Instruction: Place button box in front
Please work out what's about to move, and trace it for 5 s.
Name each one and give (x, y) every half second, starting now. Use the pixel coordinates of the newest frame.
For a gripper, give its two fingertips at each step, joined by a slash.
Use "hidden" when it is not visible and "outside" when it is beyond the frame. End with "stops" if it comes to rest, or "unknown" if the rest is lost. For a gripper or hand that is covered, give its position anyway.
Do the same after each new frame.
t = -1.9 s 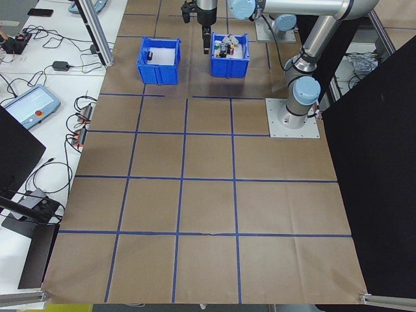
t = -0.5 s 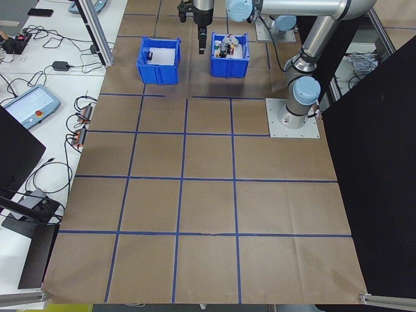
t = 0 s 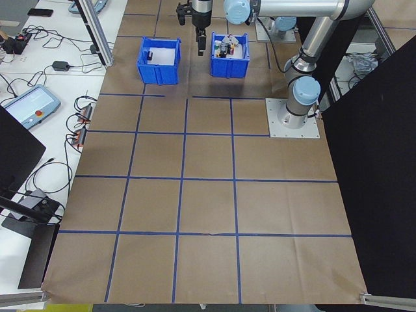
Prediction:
robot's left gripper: (201, 55)/(199, 42) (209, 53)/(201, 41) (226, 50)/(212, 41) (243, 47)/(227, 44) (253, 48)/(237, 47) (254, 51)/(238, 49) (256, 50)/(241, 49) (257, 52)/(242, 52) (252, 54)/(241, 54) (245, 54)/(245, 54) (244, 51)/(244, 51)
robot's right gripper: outside outside outside (183, 6)/(171, 1) (189, 24)/(173, 22) (184, 34)/(168, 32) (188, 51)/(172, 50) (186, 56)/(170, 55) (182, 58)/(172, 57) (178, 57)/(176, 57) (175, 53)/(175, 53)

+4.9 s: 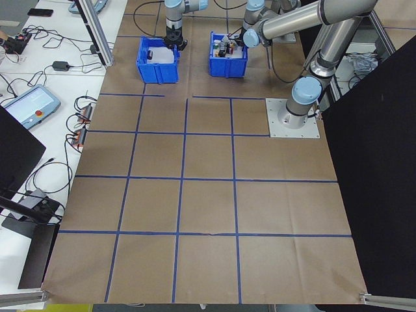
blue bin full of buttons: (228, 55) (225, 56) (216, 56) (196, 54) (178, 50) (161, 46) (159, 49) (160, 53) (161, 57) stops
blue bin with one black part: (158, 60) (154, 41) (156, 23) (166, 10) hidden hidden hidden hidden hidden (210, 7) (213, 14)
robot's left gripper: (244, 51)/(244, 51) (246, 51)/(246, 51) (236, 56)/(236, 56) (213, 48)/(213, 48) (189, 42)/(189, 42) (178, 41)/(178, 41) (183, 43)/(171, 41) (186, 41)/(171, 39) (187, 35)/(172, 31) (192, 39)/(180, 29) (199, 46)/(196, 35)
robot's right gripper: (176, 55)/(175, 55) (171, 41)/(171, 40) (172, 16)/(172, 16) (186, 1)/(185, 1) outside outside outside outside outside (223, 0)/(223, 0) (227, 9)/(226, 9)

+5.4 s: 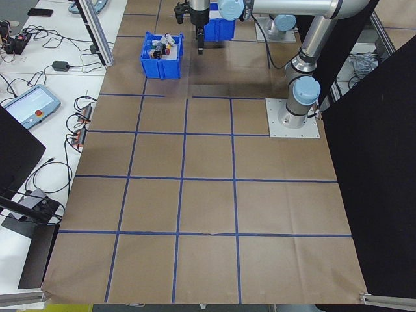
blue bin with one black part: (216, 21) (217, 30) (218, 40) (219, 48) (221, 51) (222, 54) stops
robot's left gripper: (201, 53)/(200, 41) (197, 54)/(198, 42) (201, 52)/(203, 41) (206, 50)/(208, 37) (208, 50)/(209, 38) stops
robot's right gripper: (230, 14)/(229, 14) (235, 22)/(235, 22) (236, 33)/(235, 33) (234, 43)/(233, 43) (236, 46)/(235, 46) (245, 48)/(230, 46) (244, 42)/(229, 40) (241, 25)/(226, 21) (225, 4)/outside outside outside

